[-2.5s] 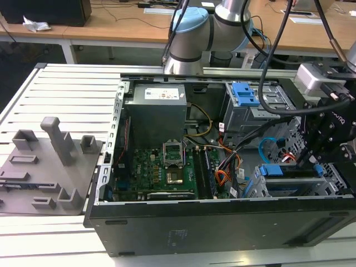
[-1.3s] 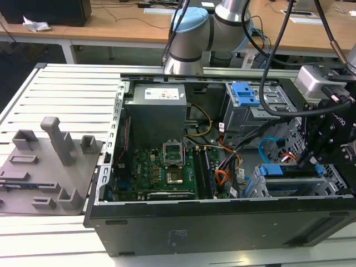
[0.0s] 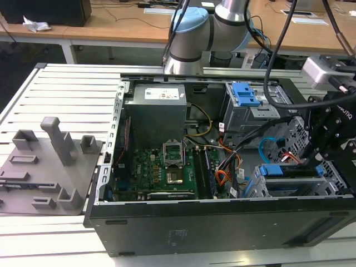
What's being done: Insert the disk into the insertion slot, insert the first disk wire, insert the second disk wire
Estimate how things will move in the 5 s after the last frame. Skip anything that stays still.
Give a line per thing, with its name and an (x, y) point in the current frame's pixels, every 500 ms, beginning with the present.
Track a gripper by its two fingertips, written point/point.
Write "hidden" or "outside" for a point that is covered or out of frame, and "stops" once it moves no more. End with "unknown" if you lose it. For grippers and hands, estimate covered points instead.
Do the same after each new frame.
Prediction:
gripper: (308, 155)/(312, 162) (311, 155)/(312, 155) (312, 154)/(313, 154) (307, 154)/(307, 154) (296, 154)/(296, 154) (296, 154)/(296, 154) (295, 154)/(296, 154) (295, 153)/(296, 156) (293, 150)/(298, 159) (295, 146)/(301, 156) (294, 144)/(299, 153)

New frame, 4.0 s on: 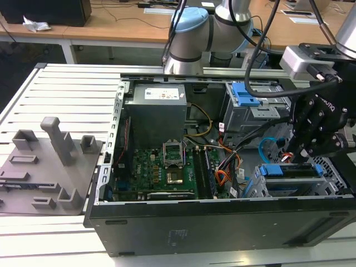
gripper: (293, 150)/(298, 159) (295, 146)/(301, 156) (294, 144)/(299, 153) (290, 138)/(295, 146) (287, 136)/(293, 144) (286, 135)/(292, 144) (283, 134)/(289, 142) (279, 137)/(285, 145) (278, 139)/(285, 147) (280, 141)/(282, 144) (281, 142)/(283, 144)

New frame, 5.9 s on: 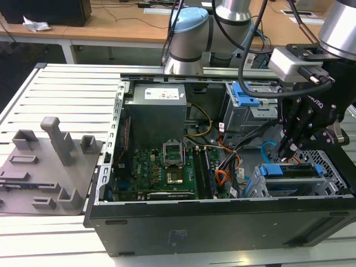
gripper: (285, 150)/(287, 153) (286, 153)/(288, 156) (286, 153)/(288, 156) (285, 153)/(287, 156) (285, 153)/(286, 155) (286, 153)/(287, 156) (287, 154)/(288, 157) (286, 156)/(287, 159) (287, 157)/(288, 160) (291, 157)/(293, 160) (294, 158)/(295, 161)

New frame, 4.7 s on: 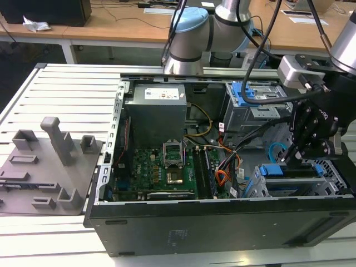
gripper: (292, 157)/(294, 160) (295, 158)/(296, 161) (295, 160)/(297, 163) (295, 162)/(296, 164) (295, 162)/(296, 165) (294, 160)/(296, 167) (301, 151)/(304, 157) (306, 144)/(309, 150) (306, 144)/(309, 150) (308, 147)/(308, 147) (307, 147)/(307, 148)

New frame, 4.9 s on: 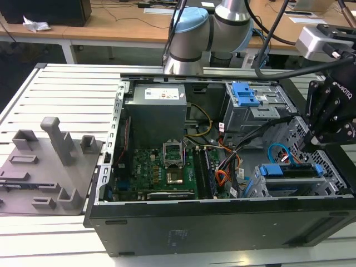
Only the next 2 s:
gripper: (308, 147)/(308, 147) (306, 149)/(306, 149) (304, 151)/(304, 151) (300, 152)/(300, 152) (295, 154)/(296, 154)

